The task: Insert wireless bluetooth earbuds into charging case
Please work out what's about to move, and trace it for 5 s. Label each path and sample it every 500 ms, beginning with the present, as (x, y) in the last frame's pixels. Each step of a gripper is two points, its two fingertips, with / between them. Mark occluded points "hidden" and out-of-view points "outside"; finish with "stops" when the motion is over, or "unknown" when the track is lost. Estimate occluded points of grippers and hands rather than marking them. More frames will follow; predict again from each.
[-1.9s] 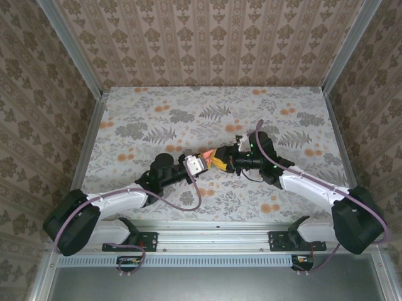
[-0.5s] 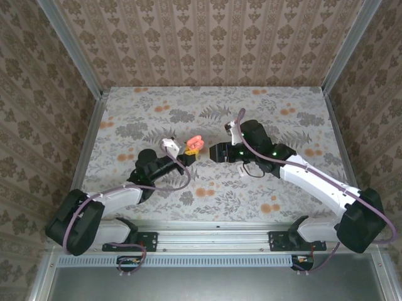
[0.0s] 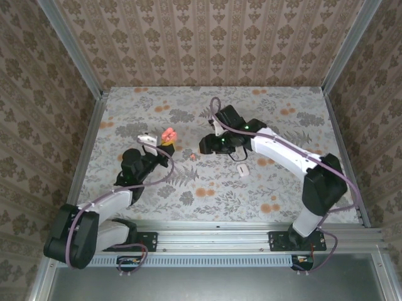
pink charging case: (169, 135) (152, 137) (147, 139) (146, 140) (145, 142) (145, 143) (151, 144) (169, 146) (187, 145) (194, 145) (201, 144)
pink earbud: (193, 156) (193, 156) (193, 156) (193, 156) (193, 156) (193, 157) (193, 157) hidden hidden hidden (202, 145)
robot's left gripper: (170, 139)/(174, 140) (151, 142)/(155, 142) (146, 145)/(150, 145) (146, 147)/(149, 146) (146, 147)/(149, 146) (146, 147)/(149, 147) (151, 148)/(154, 147) (171, 152)/(174, 152) (189, 148)/(192, 149) (197, 147)/(199, 148) (204, 148)/(206, 151)
robot's right gripper: (202, 150)/(213, 149) (194, 151)/(204, 149) (191, 151)/(201, 148) (189, 153)/(198, 150) (189, 155)/(196, 153) (191, 155)/(195, 153) (194, 159)/(198, 157) (207, 153)/(211, 152) (213, 143)/(218, 143) (212, 138)/(217, 138) (206, 136)/(210, 135)

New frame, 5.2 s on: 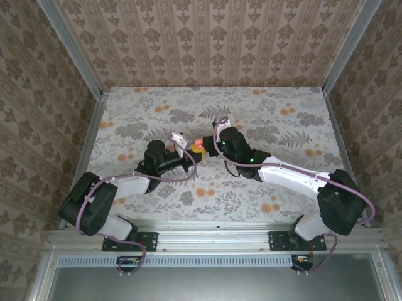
pink charging case: (200, 144) (200, 143) (200, 143) (201, 140) (201, 139) (204, 144) (207, 149) (208, 152) (210, 154) (214, 155) (215, 164)
pink earbud: (201, 145) (200, 144) (200, 144) (199, 142) (199, 142) (201, 146) (204, 151) (205, 154) hidden hidden hidden
robot's left gripper: (203, 148)/(206, 150) (203, 147)/(205, 150) (203, 147)/(205, 149) (203, 145)/(205, 148) (203, 144)/(205, 147) (205, 147)/(207, 150) (206, 152)/(208, 156) (208, 154)/(209, 158) (208, 153)/(209, 157) (215, 153)/(217, 154) (216, 169)/(220, 167)
robot's right gripper: (205, 137)/(209, 136) (205, 137)/(210, 135) (205, 137)/(210, 136) (202, 140)/(209, 138) (207, 133)/(216, 130) (218, 132)/(228, 127) (219, 157)/(227, 137) (210, 163)/(211, 144) (216, 168)/(215, 152) (230, 151)/(240, 145) (238, 152)/(249, 151)

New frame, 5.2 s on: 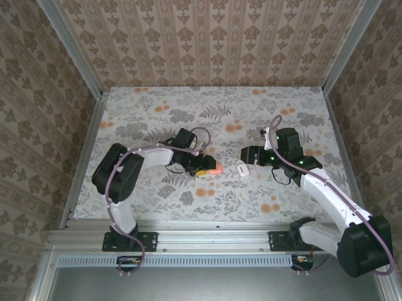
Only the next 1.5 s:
robot's left gripper: (207, 173)/(216, 169) (125, 149)/(147, 143) (119, 153)/(140, 150) (119, 146)/(141, 143)
robot's right gripper: (241, 153)/(253, 153) (263, 142)/(285, 143) (267, 141)/(289, 140) (269, 140)/(290, 139)

